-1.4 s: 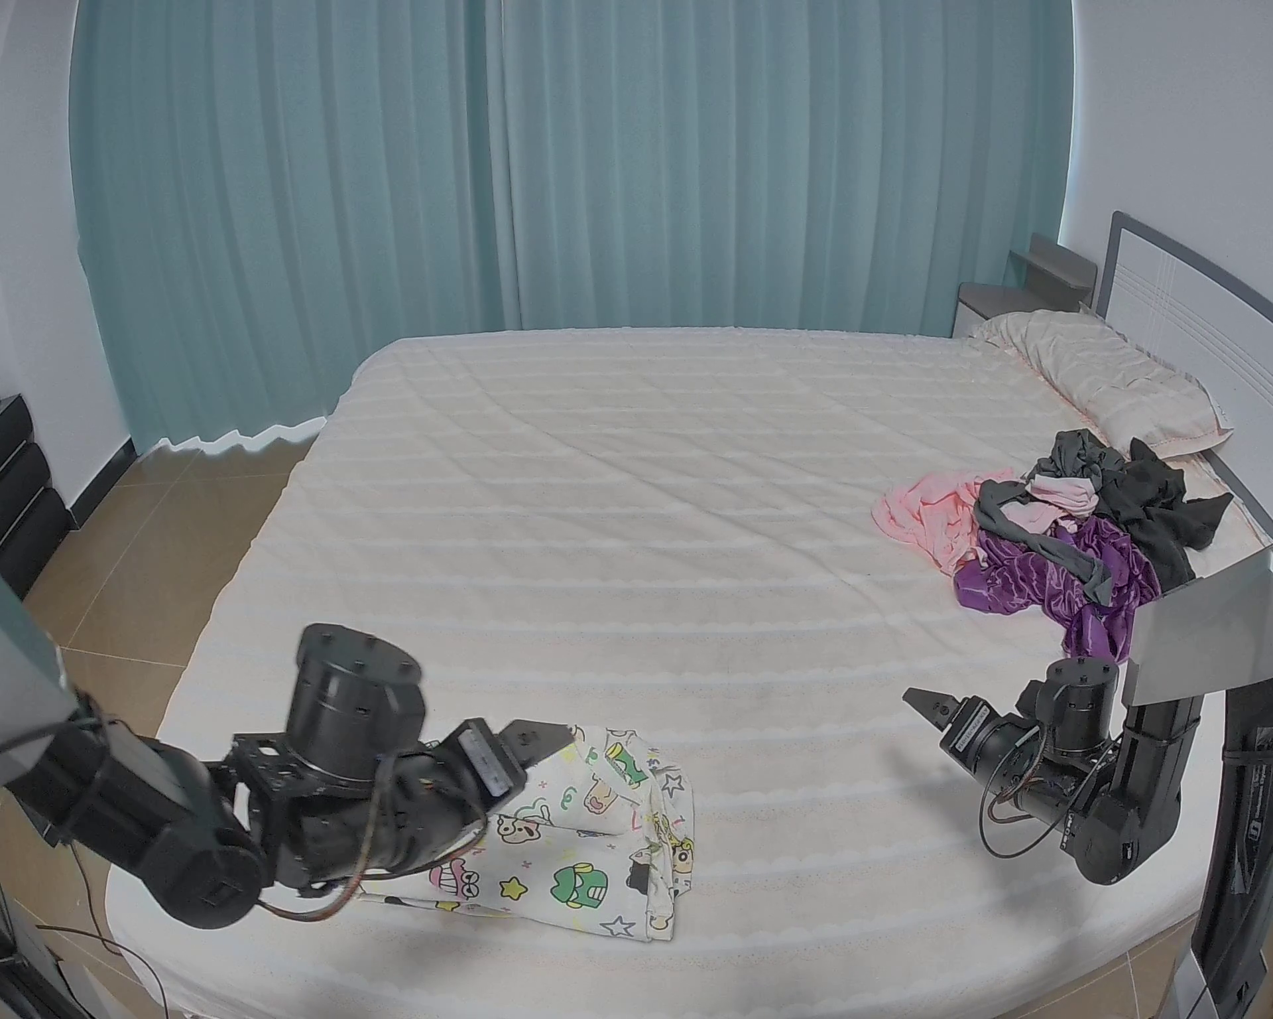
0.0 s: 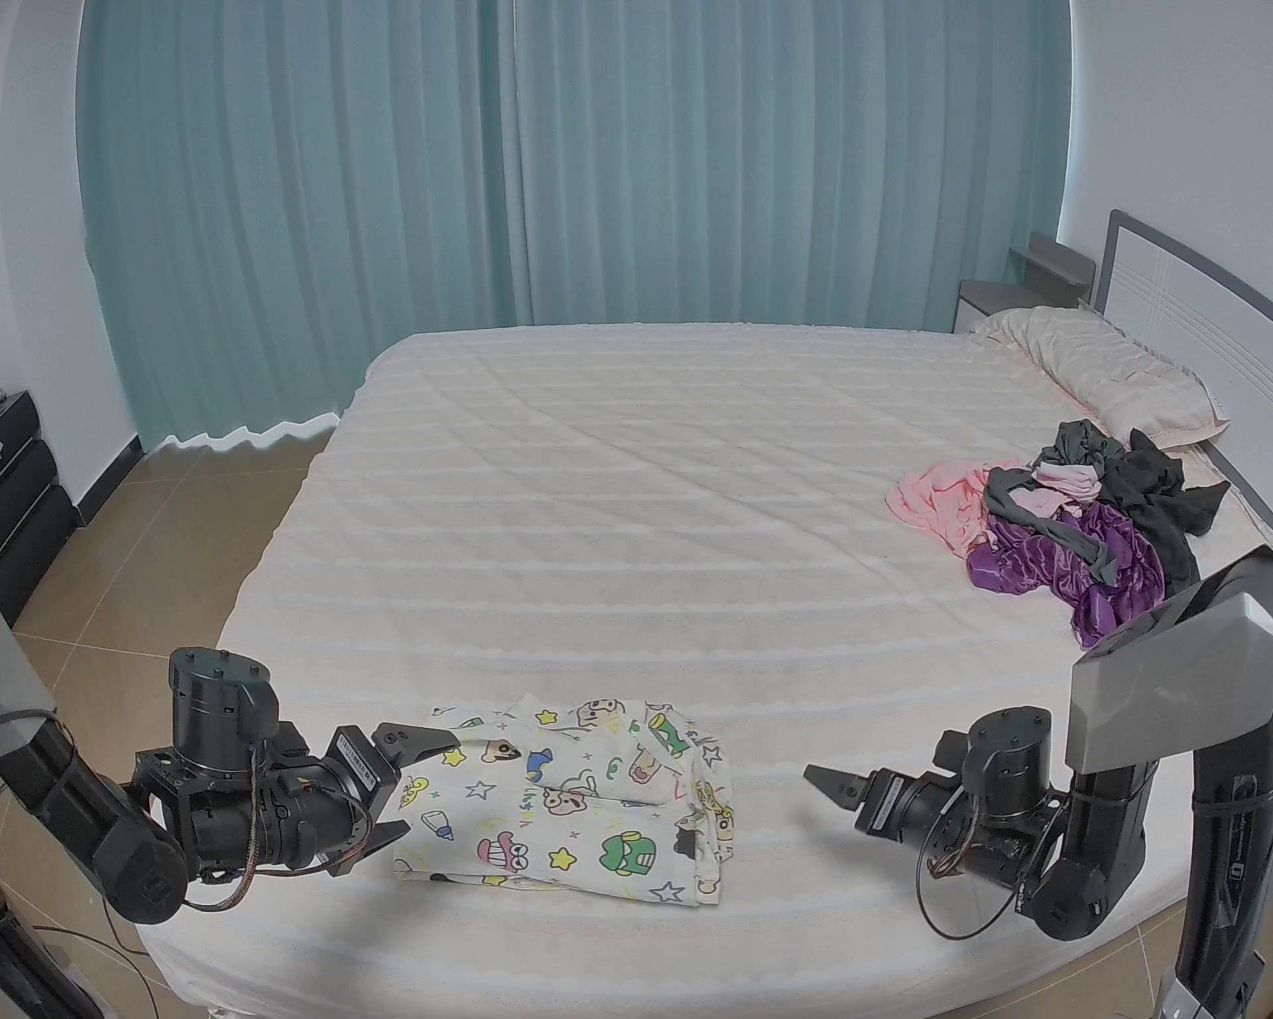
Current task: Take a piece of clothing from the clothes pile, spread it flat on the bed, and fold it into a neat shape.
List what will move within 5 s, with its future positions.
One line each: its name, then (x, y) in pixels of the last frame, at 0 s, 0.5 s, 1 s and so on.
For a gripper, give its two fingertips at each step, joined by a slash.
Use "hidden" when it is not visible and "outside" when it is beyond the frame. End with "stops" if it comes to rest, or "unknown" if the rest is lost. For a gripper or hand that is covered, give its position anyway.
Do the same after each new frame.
white cartoon-print garment: (569, 800) (590, 803) (611, 807) (633, 810) stops
robot's left gripper: (406, 823)/(454, 742) (416, 841)/(466, 770) (420, 855)/(472, 786) (420, 858)/(473, 790) stops
robot's right gripper: (814, 767)/(882, 790) (764, 841)/(840, 843) (738, 878)/(815, 864) (713, 885)/(791, 868) (766, 874)/(770, 873) (788, 872)/(792, 871) (783, 878)/(810, 872) (754, 806)/(836, 795) (697, 712)/(777, 699) (666, 731)/(745, 712) (715, 724)/(718, 724)

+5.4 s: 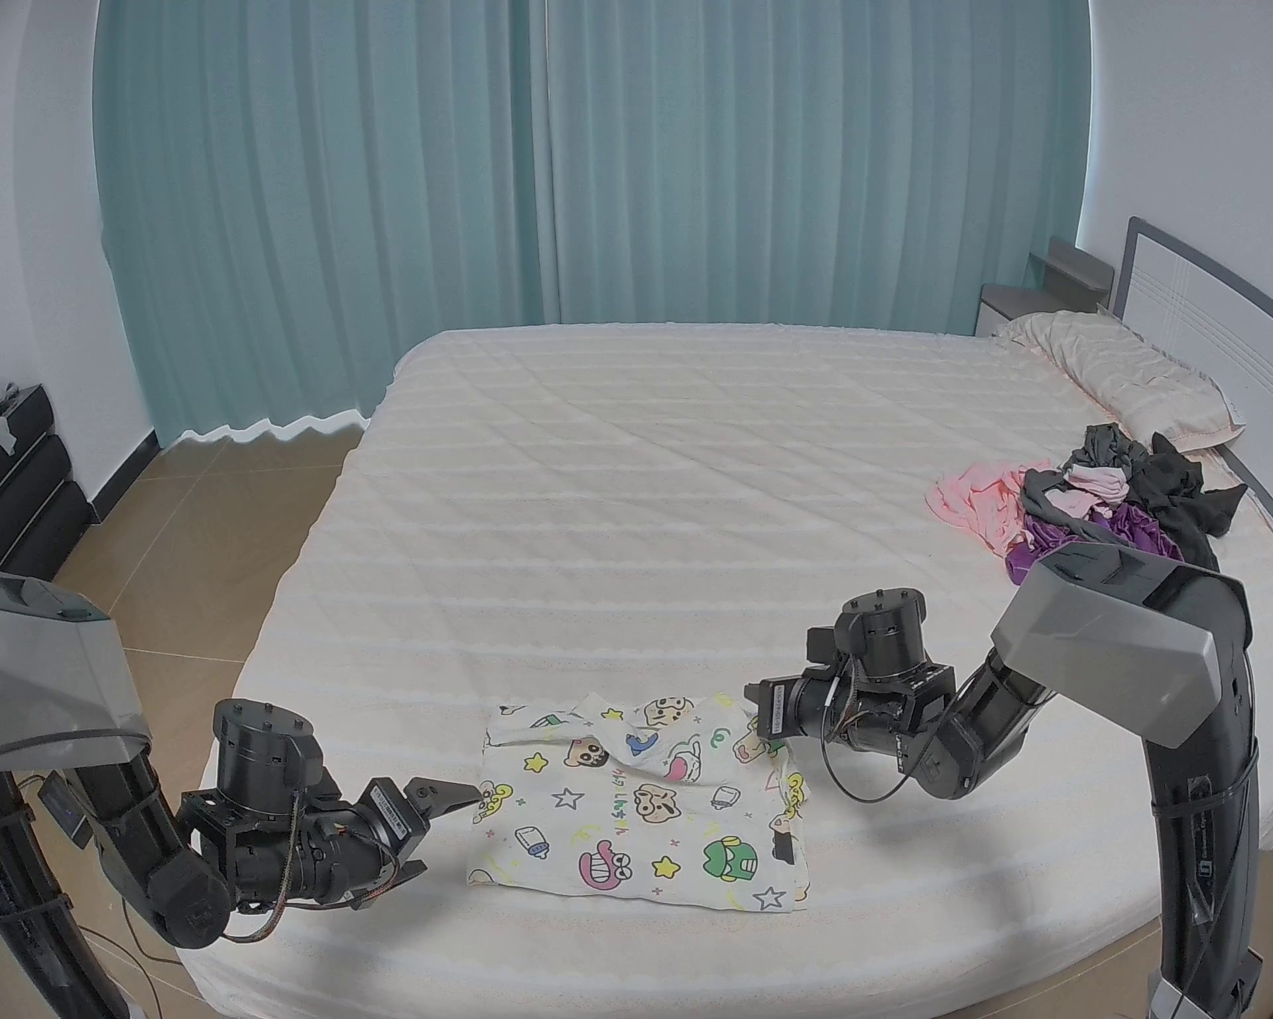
robot's left gripper: (424, 863)/(478, 796) (423, 862)/(480, 799) (424, 862)/(481, 799) (424, 863)/(481, 800) (424, 862)/(481, 800) (424, 862)/(481, 800) (424, 862)/(481, 800) (424, 862)/(481, 800) (424, 862)/(481, 800) (437, 801)/(497, 742) (472, 760)/(550, 733)
robot's right gripper: (750, 688)/(753, 688) (749, 689)/(754, 689) (683, 707)/(752, 702) (727, 697)/(730, 697) (762, 687)/(765, 688) (772, 697)/(790, 700) (732, 695)/(798, 705) (763, 701)/(766, 702) (751, 686)/(794, 698) (760, 740)/(833, 754) (739, 764)/(817, 776)

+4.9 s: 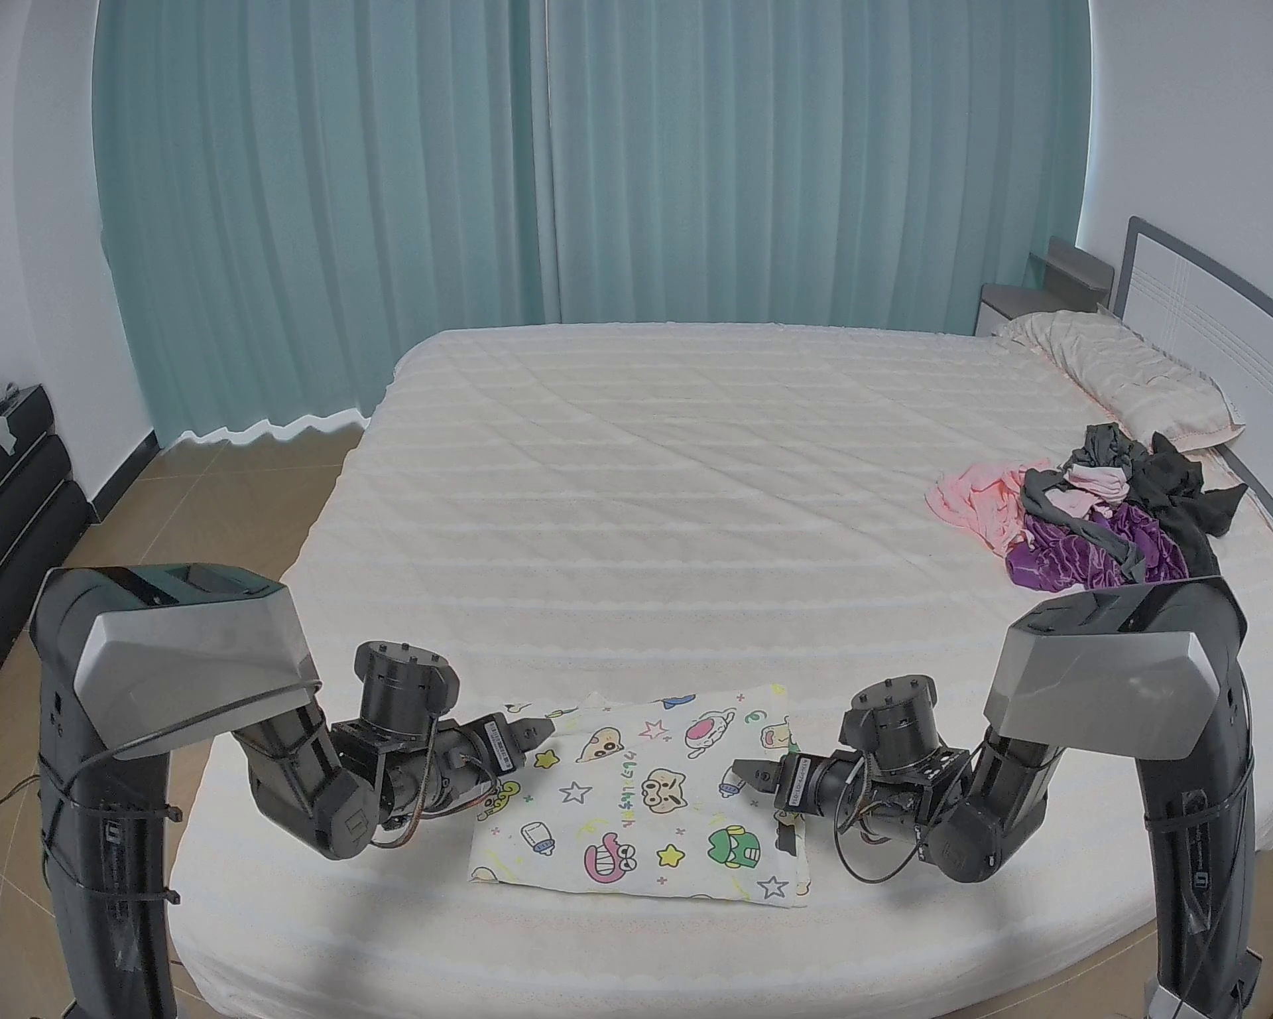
robot's left gripper: (470, 755)/(547, 726) (490, 779)/(570, 756) (515, 786)/(570, 772) (542, 785)/(548, 782) (546, 767)/(552, 764) (546, 763)/(552, 760) (551, 764)/(557, 761) (552, 764)/(558, 761) (553, 763)/(559, 760) (521, 781)/(580, 750) (466, 750)/(532, 704)
robot's right gripper: (741, 763)/(817, 776) (725, 778)/(806, 783) (706, 789)/(783, 793) (737, 780)/(743, 781) (736, 777)/(742, 778) (743, 762)/(750, 763) (750, 759)/(757, 760) (752, 758)/(758, 760) (756, 758)/(762, 760) (745, 761)/(776, 768) (753, 784)/(831, 791)

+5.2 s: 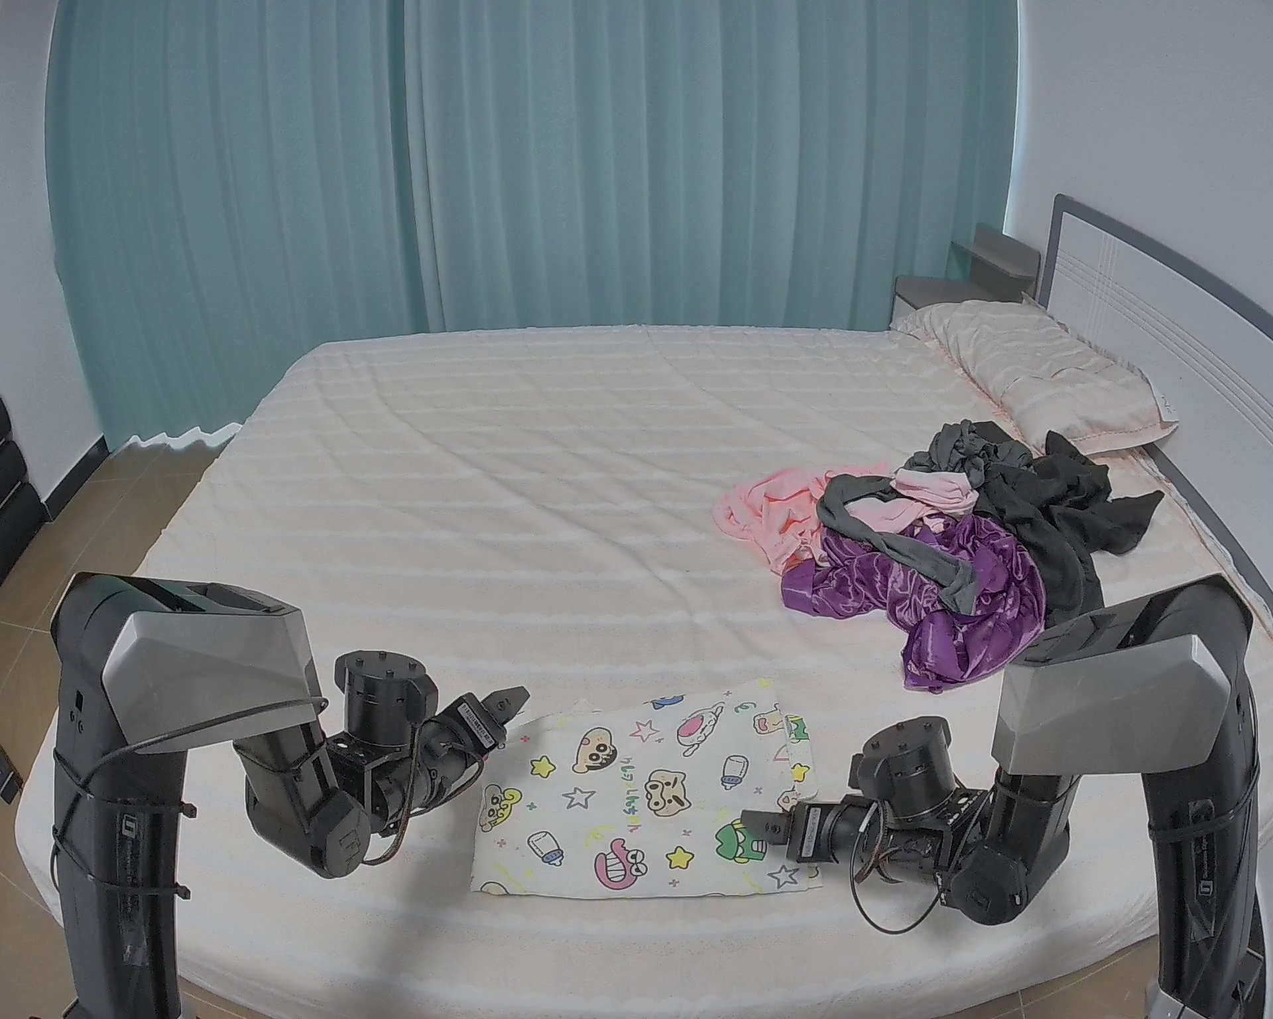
robot's right gripper: (748, 811)/(827, 813) (790, 846)/(796, 845) (813, 857)/(817, 856) (814, 822)/(818, 822) (785, 829)/(846, 821) (766, 729)/(849, 730) (747, 672)/(822, 680) (756, 683)/(779, 685) (783, 661)/(786, 662) (728, 670)/(799, 687) (763, 685)/(766, 686)

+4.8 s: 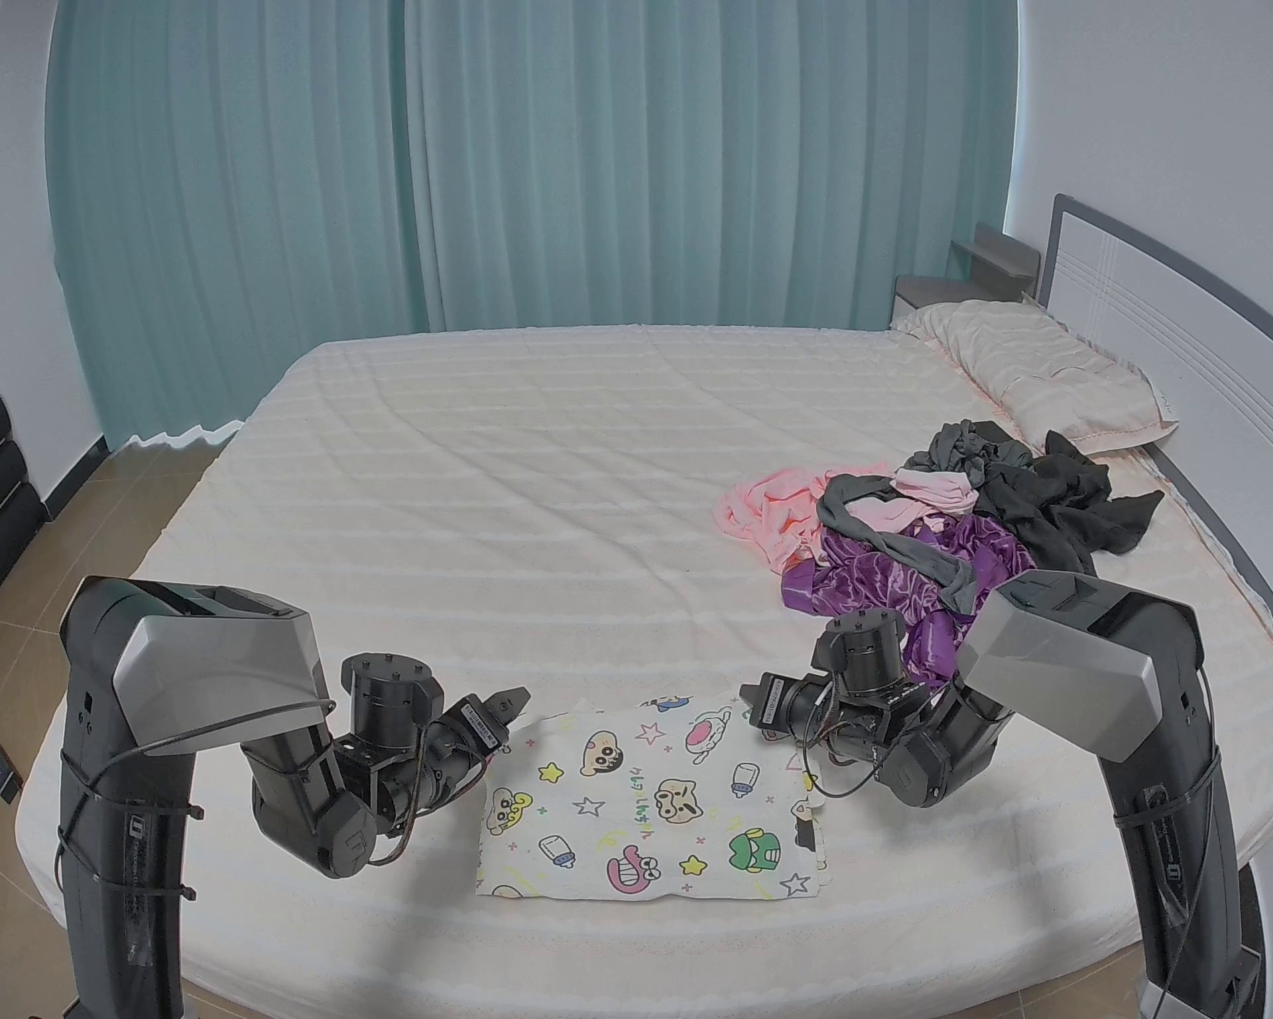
robot's left gripper: (460, 743)/(523, 694) (460, 743)/(523, 694) (466, 740)/(529, 691) (510, 747)/(581, 704) (501, 726)/(569, 679) (352, 612)/(417, 550) (183, 621)/(241, 555) (65, 719)/(128, 700) outside/(71, 824) (31, 835)/(107, 861) (60, 849)/(147, 894)
robot's right gripper: (748, 688)/(766, 692) (775, 683)/(778, 683) (746, 666)/(809, 684) (748, 667)/(815, 686) (776, 619)/(843, 642) (875, 560)/(949, 587) (1063, 612)/(1124, 627) (1179, 745)/(1232, 733) (1218, 823)/outside (1182, 860)/(1257, 798) (1210, 833)/outside

